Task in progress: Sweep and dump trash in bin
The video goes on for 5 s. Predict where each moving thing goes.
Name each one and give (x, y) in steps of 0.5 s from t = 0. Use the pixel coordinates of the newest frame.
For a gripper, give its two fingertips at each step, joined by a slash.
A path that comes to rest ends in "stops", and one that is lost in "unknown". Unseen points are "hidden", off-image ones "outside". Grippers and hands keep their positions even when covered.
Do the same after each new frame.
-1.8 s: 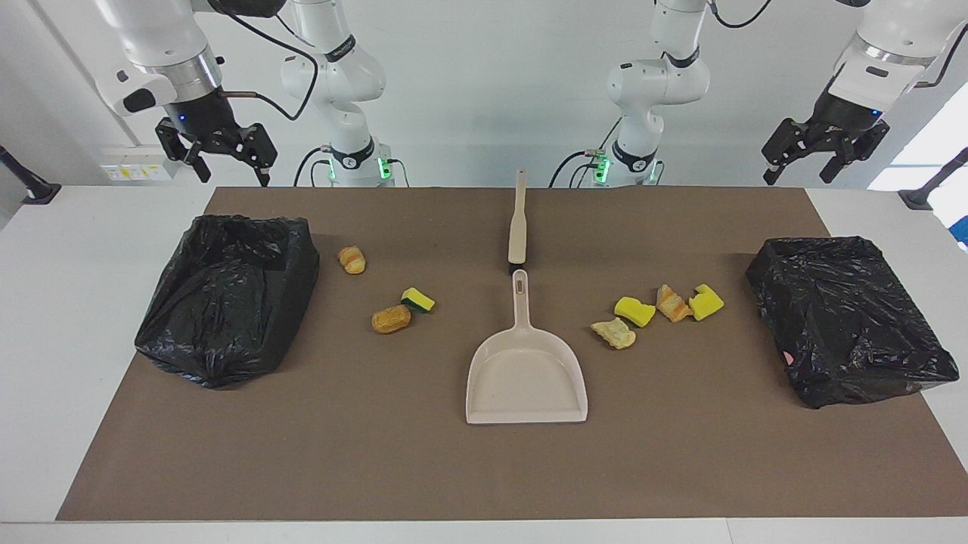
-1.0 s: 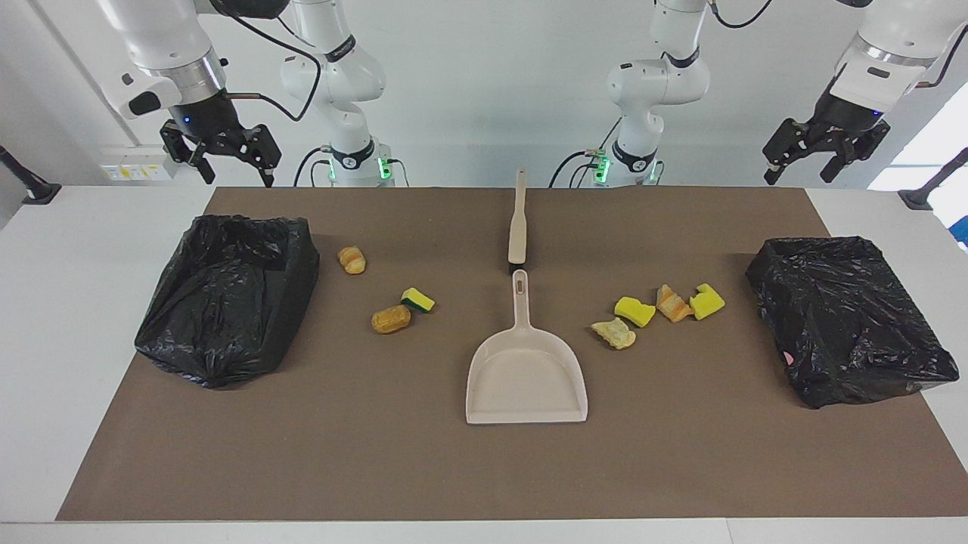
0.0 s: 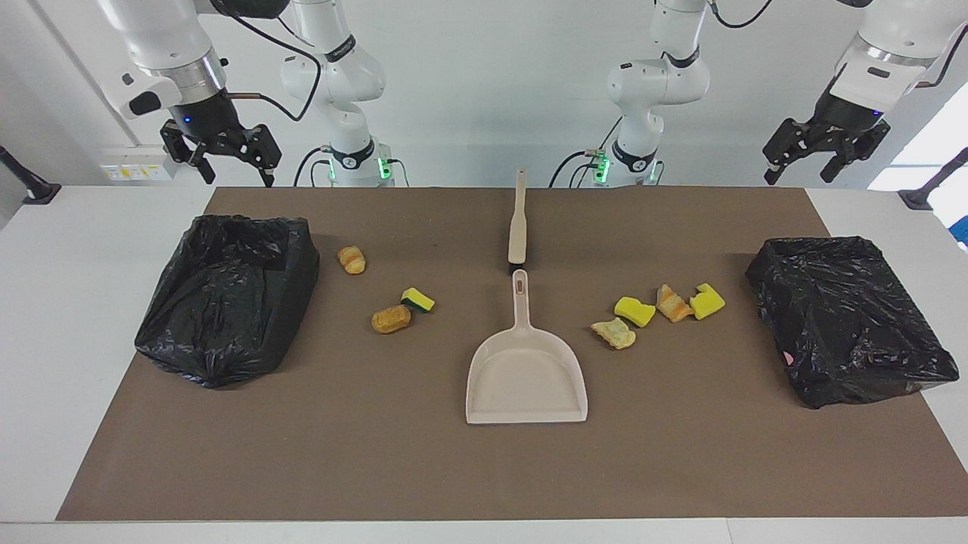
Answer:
robot's left gripper: (773, 180)/(826, 178) (773, 180)/(825, 178) (773, 180)/(825, 178) (773, 180)/(825, 178) (763, 197)/(816, 196) (664, 199)/(714, 204) (563, 192)/(606, 199) (510, 195)/(547, 202) (503, 196)/(538, 203) (504, 203)/(539, 209) (519, 207)/(528, 209)
robot's right gripper: (213, 180)/(268, 184) (213, 180)/(268, 184) (213, 180)/(268, 184) (213, 180)/(268, 184) (213, 180)/(268, 184) (213, 180)/(268, 184) (213, 180)/(268, 184) (213, 180)/(268, 184) (213, 180)/(268, 184) (217, 180)/(271, 184) (239, 186)/(294, 187)

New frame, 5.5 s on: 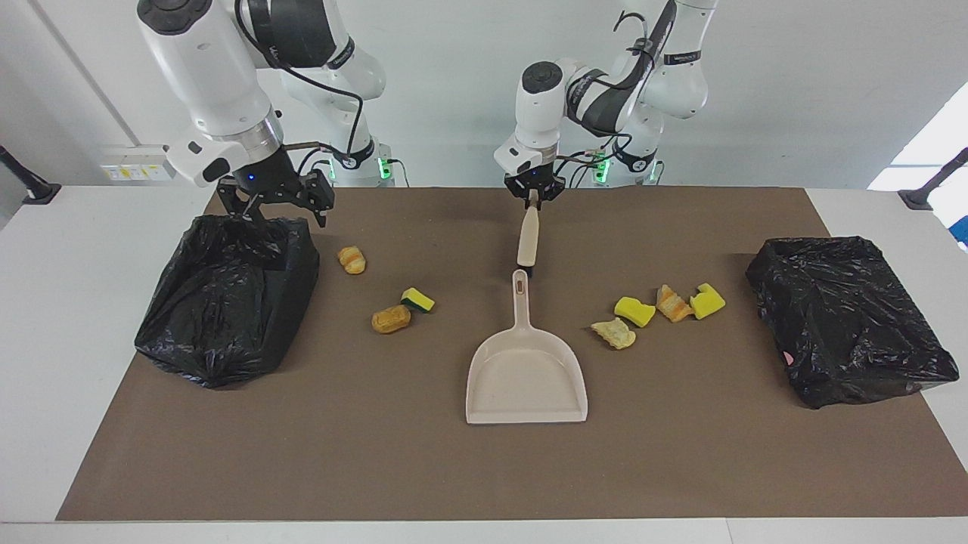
beige dustpan: (526, 367) (526, 367) (526, 367) (526, 367) (526, 367) (526, 367) (530, 364) (501, 349) (478, 333) (477, 320) (479, 314)
beige hand brush: (529, 231) (600, 237) (677, 247) (728, 266) (721, 281) (709, 284) (746, 280) (724, 282) (684, 282) (656, 280) (675, 285)
yellow-green sponge: (634, 311) (634, 311) (634, 311) (634, 311) (634, 311) (628, 311) (628, 311) (628, 311) (615, 311) (588, 310) (585, 310)
yellow-green sponge: (705, 302) (705, 302) (705, 302) (705, 302) (703, 302) (686, 306) (709, 315) (705, 313) (675, 309) (643, 312) (667, 326)
striped croissant piece: (672, 304) (672, 304) (672, 304) (672, 304) (672, 304) (657, 300) (655, 299) (655, 299) (640, 297) (610, 292) (608, 292)
robot's left gripper: (527, 207)/(537, 209) (581, 193)/(592, 192) (668, 214)/(679, 213) (716, 245)/(726, 243) (706, 260)/(716, 258) (689, 261)/(700, 260) (733, 259)/(744, 257) (713, 263)/(723, 262) (667, 260)/(677, 259) (626, 257)/(636, 255) (667, 265)/(676, 262)
robot's right gripper: (265, 226)/(320, 223) (288, 244)/(344, 239) (381, 256)/(434, 253) (456, 300)/(504, 298) (500, 304)/(542, 301) (501, 310)/(534, 307) (512, 305)/(526, 304) (472, 289)/(485, 284) (412, 291)/(422, 281) (414, 305)/(416, 292) (416, 311)/(416, 298)

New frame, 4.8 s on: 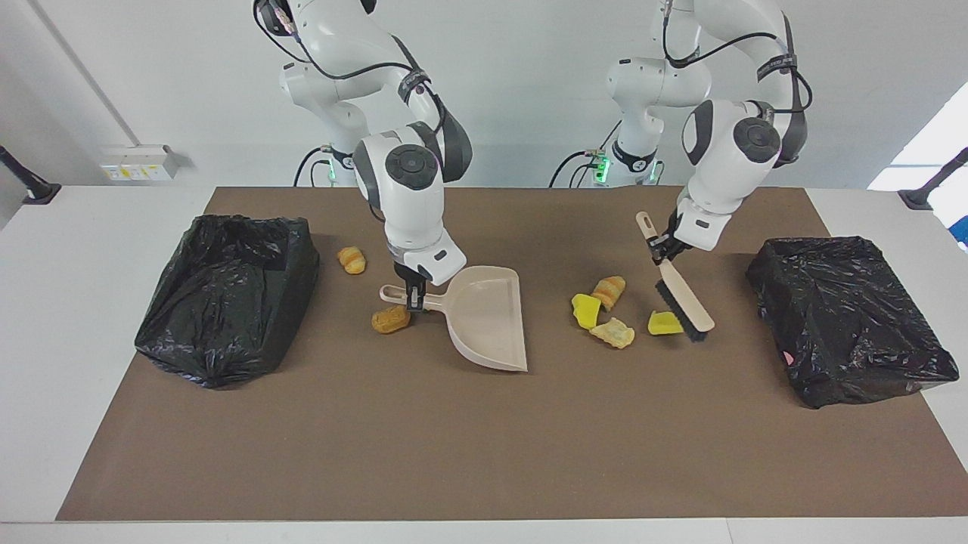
beige hand brush: (679, 284) (670, 286) (597, 278) (561, 278) (559, 277) (607, 279) (622, 307) (571, 304) (555, 290) (588, 273) (554, 261)
yellow-green sponge: (585, 310) (585, 310) (561, 320) (533, 319) (530, 323) (537, 326) (537, 326) (513, 321) (487, 316) stops
yellow-green sponge: (665, 323) (668, 328) (588, 317) (549, 314) (539, 315) (555, 328) (555, 328) (529, 326) (501, 325) stops
striped croissant piece: (608, 292) (608, 292) (573, 292) (549, 290) (549, 292) (549, 293) (549, 293) (547, 290) stops
pale bread piece: (613, 332) (612, 332) (596, 341) (591, 338) (591, 338) (591, 338) (591, 339) (551, 343) (521, 342) stops
robot's left gripper: (656, 262)/(666, 259) (649, 265)/(659, 263) (582, 258)/(592, 257) (541, 253)/(550, 253) (543, 252)/(552, 252) (590, 253)/(600, 252) (603, 284)/(613, 282) (552, 278)/(562, 277) (527, 262)/(538, 262) (569, 251)/(578, 247) (535, 241)/(544, 238)
robot's right gripper: (416, 311)/(417, 298) (420, 311)/(419, 299) (431, 311)/(431, 299) (436, 315)/(436, 303) stops

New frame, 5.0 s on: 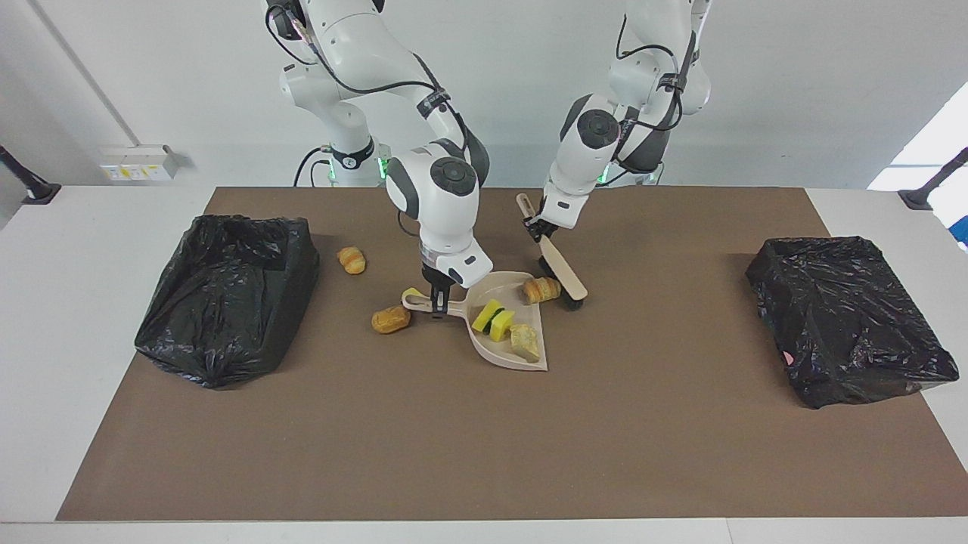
beige dustpan: (496, 317) (496, 317) (493, 317) (469, 316) (384, 308) (277, 288) (194, 273) (174, 270) (175, 260) (174, 256) (165, 244)
beige hand brush: (555, 260) (539, 280) (555, 273) (573, 237) (542, 230) (534, 232) stops
yellow-green sponge: (487, 316) (487, 316) (483, 315) (458, 311) (374, 302) (271, 282) (186, 266) (171, 266) (185, 264) (191, 263) (194, 257)
yellow-green sponge: (501, 325) (501, 325) (497, 324) (473, 322) (388, 314) (283, 295) (198, 280) (182, 280) (199, 276) (205, 274) (212, 268)
striped croissant piece: (541, 289) (513, 299) (510, 299) (489, 296) (410, 285) (311, 267) (231, 255) (224, 261) (254, 262) (260, 257) (263, 255)
pale bread piece: (523, 342) (523, 342) (520, 341) (498, 340) (412, 335) (308, 312) (224, 300) (217, 302) (249, 299) stops
robot's left gripper: (537, 240)/(546, 237) (519, 260)/(527, 258) (540, 254)/(549, 251) (561, 205)/(572, 205) (527, 201)/(537, 201) (523, 210)/(532, 210) (523, 215)/(533, 214) (515, 218)/(547, 217) (552, 254)/(589, 249) (621, 266)/(660, 262) (698, 249)/(740, 248)
robot's right gripper: (437, 317)/(438, 306) (437, 317)/(438, 306) (436, 318)/(436, 306) (403, 311)/(405, 299) (310, 299)/(315, 285) (194, 282)/(200, 268) (102, 257)/(110, 243) (92, 244)/(101, 232) (85, 229)/(92, 216) (85, 217)/(93, 203) (90, 199)/(97, 187)

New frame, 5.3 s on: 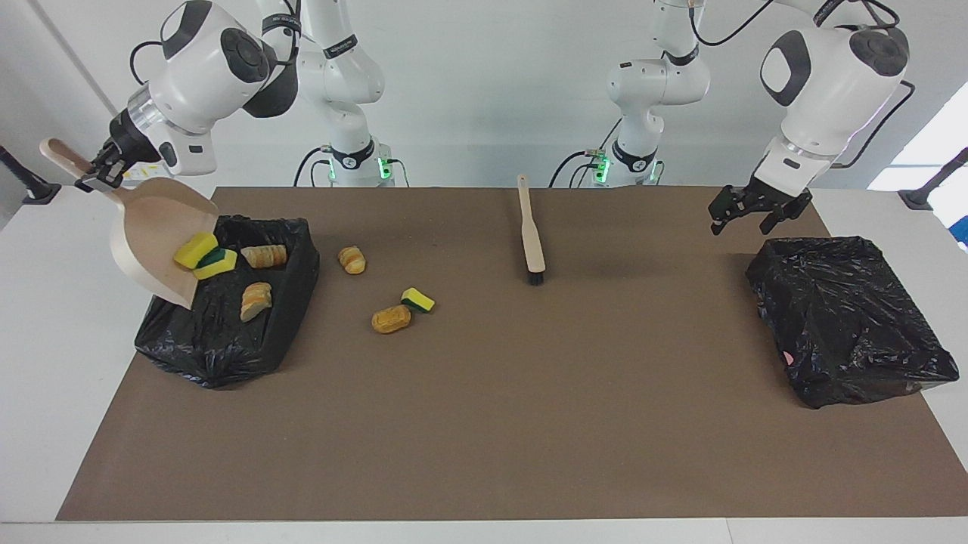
beige dustpan: (156, 233) (175, 243) (186, 228) (212, 231) (267, 256) (320, 283) (397, 306) (479, 327) (539, 356) (540, 381) (543, 385)
yellow-green sponge: (195, 251) (230, 267) (234, 266) (220, 272) stops
yellow-green sponge: (215, 263) (237, 280) (236, 278) hidden hidden (236, 283) stops
robot's left gripper: (718, 231)/(764, 230) (745, 192)/(796, 191) (747, 189)/(798, 188) (748, 181)/(800, 180) stops
robot's right gripper: (82, 186)/(89, 174) (108, 204)/(113, 191) (90, 177)/(97, 164) (128, 191)/(137, 181) (192, 206)/(206, 198) (265, 226)/(281, 219) (369, 242)/(385, 238) (463, 264)/(478, 262) (518, 295)/(533, 294) (519, 323)/(536, 322) (508, 320)/(552, 316)

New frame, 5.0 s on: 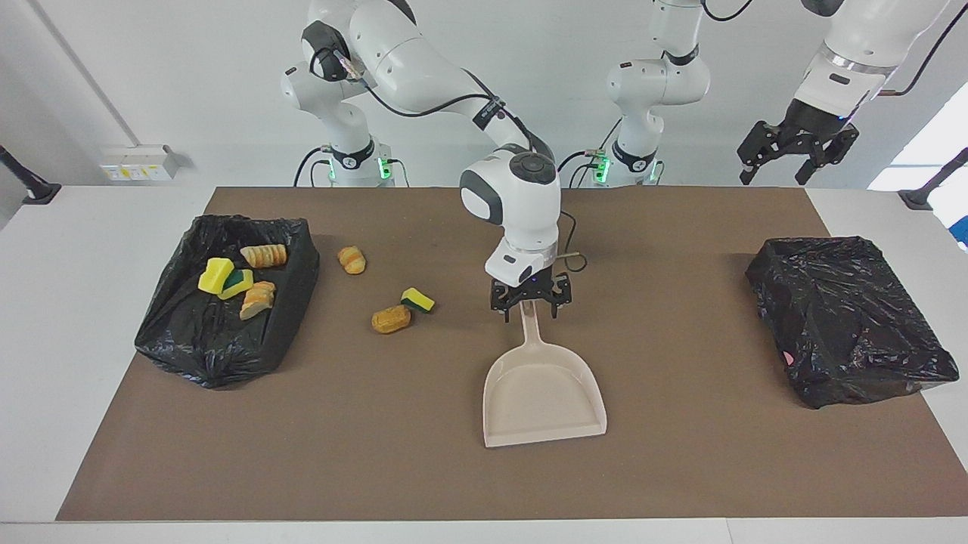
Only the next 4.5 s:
beige hand brush: (531, 236) (531, 236) (531, 236) (531, 236) (531, 236) (530, 233) (522, 228) (489, 228) (446, 238) (401, 240)
robot's left gripper: (748, 181)/(800, 180) (739, 179)/(791, 179) (720, 192)/(774, 194) (652, 252)/(705, 254) (581, 297)/(629, 300) (530, 322)/(575, 323) (509, 313)/(552, 315) (508, 312)/(550, 313) (508, 312)/(546, 312) (521, 315)/(535, 315)
robot's right gripper: (508, 320)/(552, 317) (509, 295)/(553, 291) (514, 231)/(555, 231) (512, 208)/(549, 207) (507, 210)/(535, 211) (519, 208)/(531, 208) (523, 206)/(533, 206) (489, 198)/(499, 199) (449, 200)/(460, 202) (404, 206)/(415, 209)

